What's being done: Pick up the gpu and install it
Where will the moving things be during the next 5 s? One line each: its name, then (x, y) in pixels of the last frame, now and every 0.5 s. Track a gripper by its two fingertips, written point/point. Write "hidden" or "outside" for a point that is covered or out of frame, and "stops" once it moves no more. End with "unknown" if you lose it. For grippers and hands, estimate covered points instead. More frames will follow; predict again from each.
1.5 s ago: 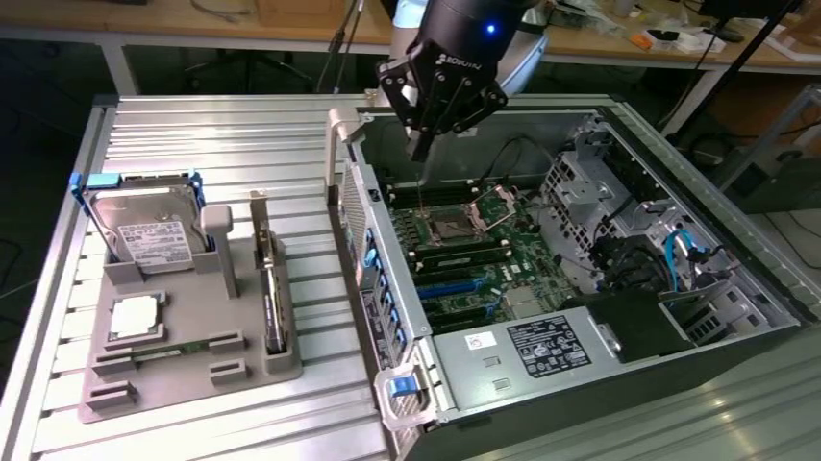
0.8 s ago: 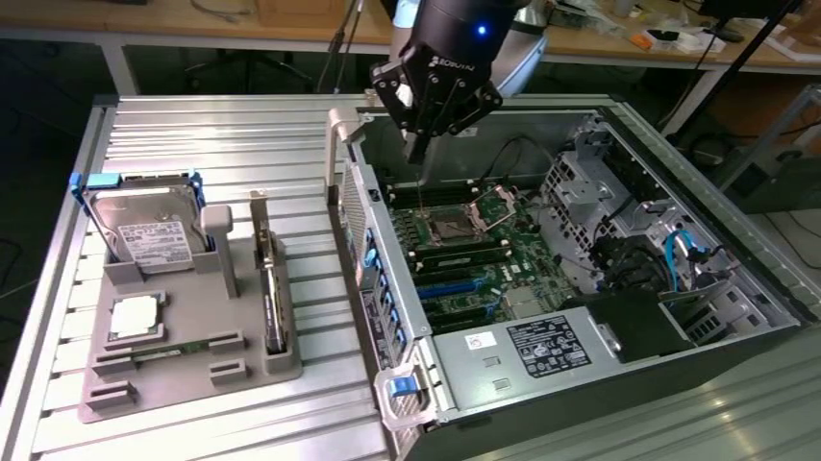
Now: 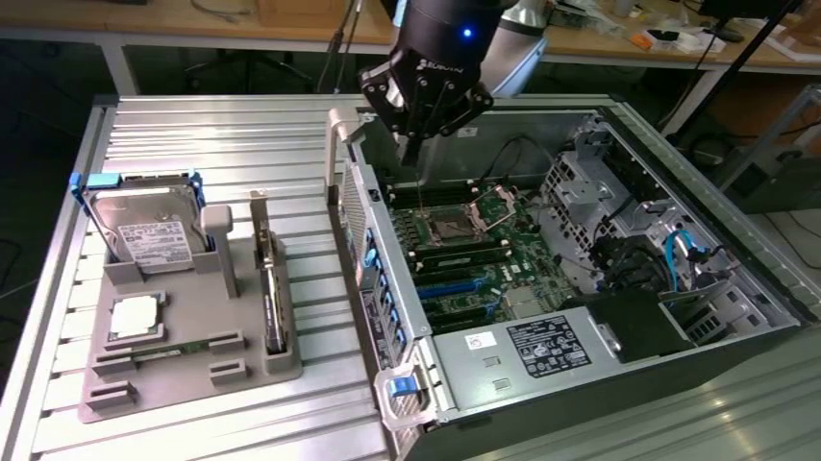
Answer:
gripper: (406, 159)/(406, 159) (400, 160)/(400, 160) (386, 161)/(385, 161) (370, 162)/(369, 162) (355, 162)/(354, 162) (337, 163)/(337, 163) (316, 164)/(316, 164) (293, 165)/(292, 165) (273, 166)/(272, 166) (258, 167)/(257, 167) (258, 167)/(257, 167)

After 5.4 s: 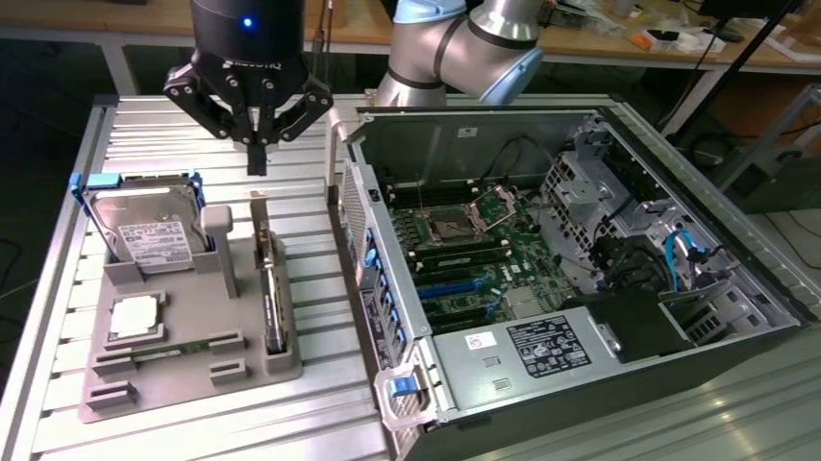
gripper: (258, 167)/(257, 167) (258, 169)/(257, 169) (257, 174)/(257, 174) (258, 179)/(257, 179) (258, 182)/(257, 182) (258, 185)/(257, 185) (258, 186)/(257, 186) (258, 187)/(257, 187) (258, 192)/(257, 192) (258, 196)/(258, 196) (258, 199)/(258, 199)

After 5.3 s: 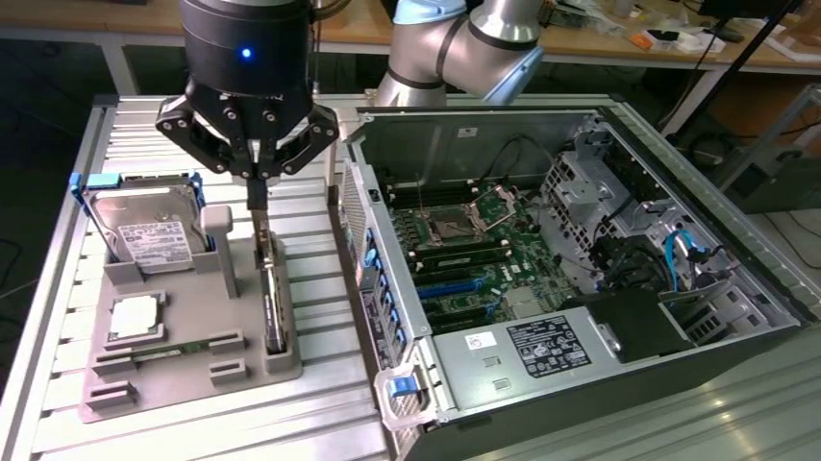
gripper: (258, 201)/(258, 201) (258, 204)/(258, 204) (257, 207)/(257, 207) (257, 210)/(257, 210) (258, 212)/(257, 212) (263, 213)/(262, 213) stops

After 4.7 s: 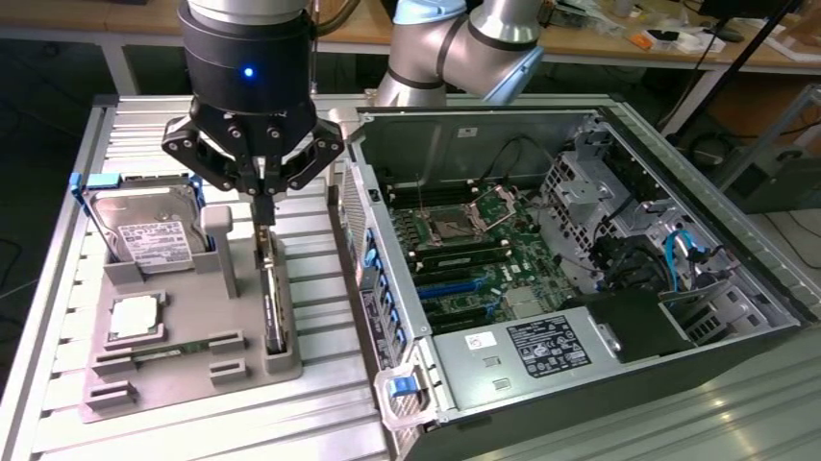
gripper: (266, 217)/(265, 217) (265, 221)/(265, 221) (266, 230)/(265, 230) (267, 237)/(266, 237) (268, 243)/(267, 243) (268, 249)/(268, 249) (269, 255)/(268, 255) (270, 262)/(269, 262) (271, 267)/(270, 267) (271, 272)/(271, 272) (272, 278)/(272, 278)

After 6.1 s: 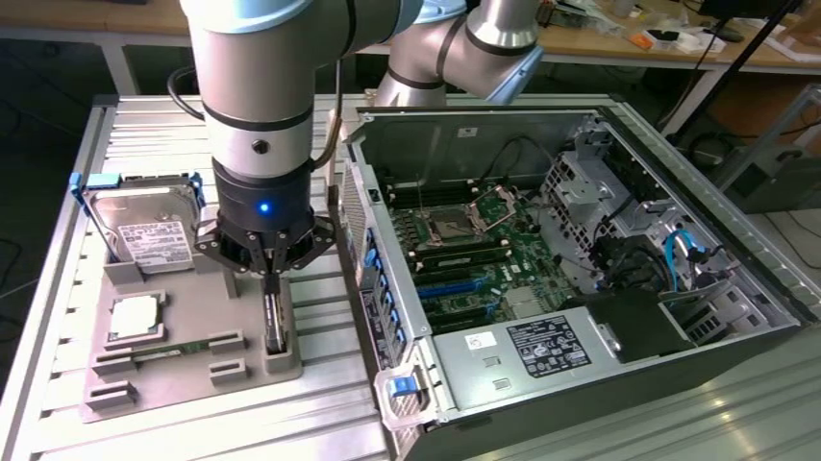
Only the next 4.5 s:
gripper: (272, 286)/(271, 286) (272, 286)/(271, 286) (275, 286)/(268, 287) (287, 285)/(255, 287) (295, 283)/(247, 286) (295, 274)/(247, 278) (295, 274)/(247, 278) (292, 278)/(244, 282) (291, 282)/(244, 286) (291, 285)/(244, 289)

